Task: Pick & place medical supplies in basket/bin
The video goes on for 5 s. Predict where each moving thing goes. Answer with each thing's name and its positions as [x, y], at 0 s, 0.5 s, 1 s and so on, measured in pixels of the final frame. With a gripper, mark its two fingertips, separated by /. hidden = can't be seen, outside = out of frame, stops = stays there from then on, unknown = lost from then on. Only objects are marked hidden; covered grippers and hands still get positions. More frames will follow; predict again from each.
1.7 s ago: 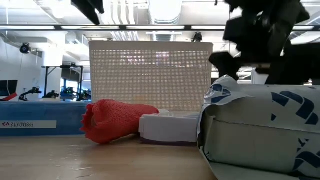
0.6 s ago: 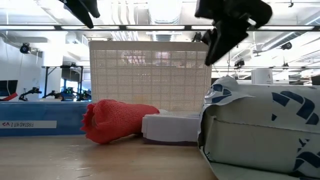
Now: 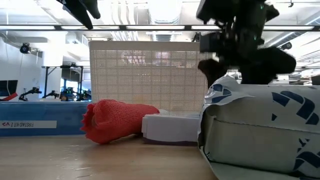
red bandage roll: [119, 120] [119, 120] [117, 121] [114, 121] [111, 121] stops
weekly pill organizer: [174, 129] [174, 129] [171, 129] [164, 129] [157, 129] stops
robot's left gripper: [93, 28]/[99, 20] [92, 28]/[100, 20] [93, 28]/[100, 20] [93, 32]/[100, 26] [92, 46]/[99, 39] [78, 46]/[79, 40] [63, 42]/[60, 35] [61, 40]/[56, 33] [73, 40]/[72, 30] [103, 62]/[113, 50] [119, 96]/[139, 91]
robot's right gripper: [236, 109]/[210, 103] [235, 125]/[218, 119] [209, 24]/[200, 33] [179, 22]/[186, 28] [212, 20]/[219, 32] [182, 80]/[203, 87] [171, 109]/[194, 113] [171, 97]/[185, 99] [167, 18]/[181, 26] [175, 21]/[190, 29] [194, 27]/[206, 30]

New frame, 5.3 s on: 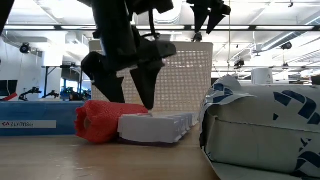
red bandage roll: [110, 121] [110, 121] [110, 121] [110, 121] [110, 121] [110, 121] [110, 121] [109, 121] [107, 121] [98, 119] [86, 113]
weekly pill organizer: [156, 129] [156, 129] [156, 129] [156, 129] [156, 129] [156, 129] [156, 129] [154, 129] [152, 124] [150, 113] [145, 82]
robot's left gripper: [127, 111]/[151, 108] [135, 121]/[144, 122] [152, 2]/outside [139, 32]/[146, 31] [114, 1]/outside [69, 18]/outside [61, 21]/outside [62, 21]/outside stops
robot's right gripper: [197, 32]/[207, 34] [198, 34]/[207, 35] [206, 14]/[218, 17] [206, 17]/[219, 22] [205, 20]/[201, 33] [215, 89]/[185, 85] [193, 109]/[164, 99] [202, 111]/[170, 104] [192, 126]/[161, 116] [191, 130]/[162, 121] [181, 101]/[175, 100]

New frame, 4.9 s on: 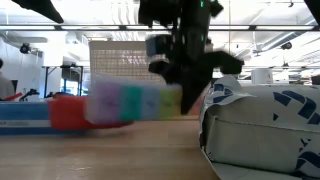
red bandage roll: [88, 113] [79, 114] [74, 114] [74, 114] [74, 114] [76, 114] [79, 114] [154, 7] [160, 21] hidden hidden
weekly pill organizer: [144, 102] [147, 1] hidden hidden hidden hidden hidden hidden hidden hidden hidden
blue first aid kit box: [37, 118] [29, 114] [27, 114] stops
robot's left gripper: [63, 20]/outside [64, 20]/outside [64, 19]/outside [60, 52]/[70, 40] [71, 86]/[83, 86] [75, 111]/[87, 117] [81, 115]/[86, 117] [153, 21]/[155, 16] [161, 19]/[163, 18] [143, 34]/[150, 34] [127, 21]/[131, 17]
robot's right gripper: [184, 115]/[174, 112] [148, 9]/[147, 11] [172, 52]/[176, 53] [169, 37]/[176, 41] [176, 14]/[185, 19] [180, 11]/[188, 16] [180, 12]/[188, 16] [180, 12]/[188, 16] outside/[205, 5] outside outside/[226, 11]

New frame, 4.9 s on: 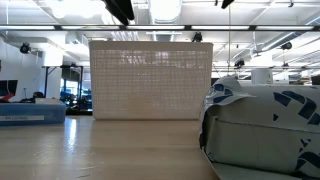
white package with blue logos: [269, 131] [269, 131] [269, 131] [269, 131] [241, 132] [242, 121] [253, 108] [263, 95] [227, 80] [180, 65] hidden
robot's left gripper: [128, 25]/[133, 22] [117, 27]/[117, 23] [142, 23]/[137, 5] [165, 34]/outside [174, 77]/[186, 35] [168, 127]/[182, 106] [167, 132]/[181, 121] [156, 118]/[166, 108] [102, 24]/outside [47, 35]/[50, 24] [26, 72]/[32, 73]
robot's right gripper: outside/[222, 8] outside/[260, 17] outside/[314, 23] [316, 41]/outside [264, 103]/outside [205, 79]/[242, 115] [198, 70]/[230, 99] [214, 85]/[229, 100] [185, 4]/[193, 17] [168, 34]/[175, 41] [153, 21]/[164, 33]

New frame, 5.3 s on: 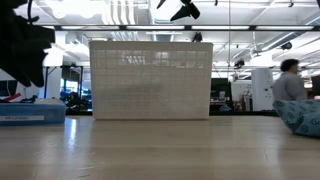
blue first aid kit box: [25, 114] [33, 115] [60, 118] [60, 118] [77, 120] [77, 120] [79, 113] [83, 84] [85, 76] [87, 67] [115, 54]
robot's left gripper: [32, 84]/[43, 85] [34, 108]/[54, 111] [87, 68]/[103, 60] [39, 89]/[52, 92] [43, 113]/[59, 104] [12, 117]/[21, 106] [29, 118]/[39, 102] [35, 132]/[44, 118] [40, 128]/[50, 112] [26, 111]/[31, 86] [38, 23]/outside
robot's right gripper: [158, 9]/[170, 20] [158, 14]/[171, 25] [162, 15]/[175, 27] outside [149, 25]/[181, 62] [130, 100]/[162, 137] [102, 95]/[132, 123] [78, 52]/[108, 86] [94, 83]/[118, 105] [102, 68]/[115, 81] outside

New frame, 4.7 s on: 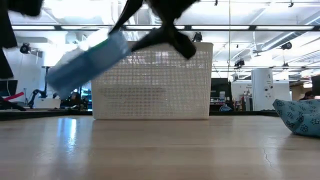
blue first aid kit box: [87, 64] [134, 48] hidden hidden hidden hidden hidden hidden hidden hidden hidden
robot's left gripper: [12, 81]/[16, 55] outside outside outside outside outside [76, 5]/outside [75, 10]/outside [78, 41]/[69, 22] [79, 51]/[69, 32] [79, 59]/[71, 42]
robot's right gripper: [112, 40]/[125, 54] outside [169, 31]/[179, 42] outside outside outside outside/[248, 7] [259, 14]/[244, 43] [262, 19]/[248, 47] [257, 15]/[246, 41] [257, 15]/[246, 41]

